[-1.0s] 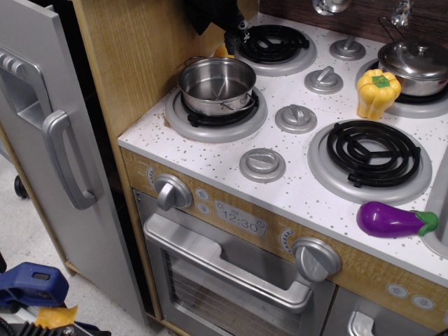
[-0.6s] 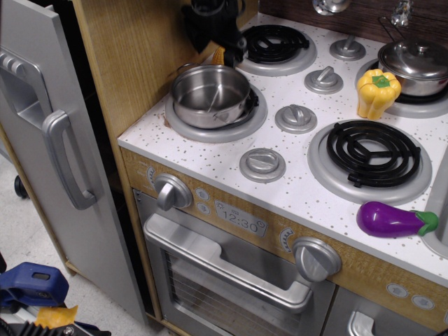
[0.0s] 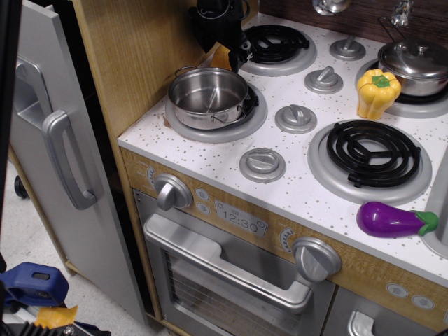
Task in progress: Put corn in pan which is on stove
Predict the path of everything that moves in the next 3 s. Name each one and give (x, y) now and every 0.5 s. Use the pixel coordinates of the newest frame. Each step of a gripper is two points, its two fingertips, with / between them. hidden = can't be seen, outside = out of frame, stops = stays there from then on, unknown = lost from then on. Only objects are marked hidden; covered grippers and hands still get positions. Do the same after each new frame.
yellow toy corn: (223, 60) (224, 61) (225, 60) (220, 35) (228, 25) (217, 55) (214, 95)
black robot gripper: (206, 52)/(235, 71) (213, 58)/(234, 71) (214, 56)/(232, 67) (209, 30)/(229, 42) (216, 20)/(239, 33) (205, 32)/(234, 48) (202, 43)/(241, 64)

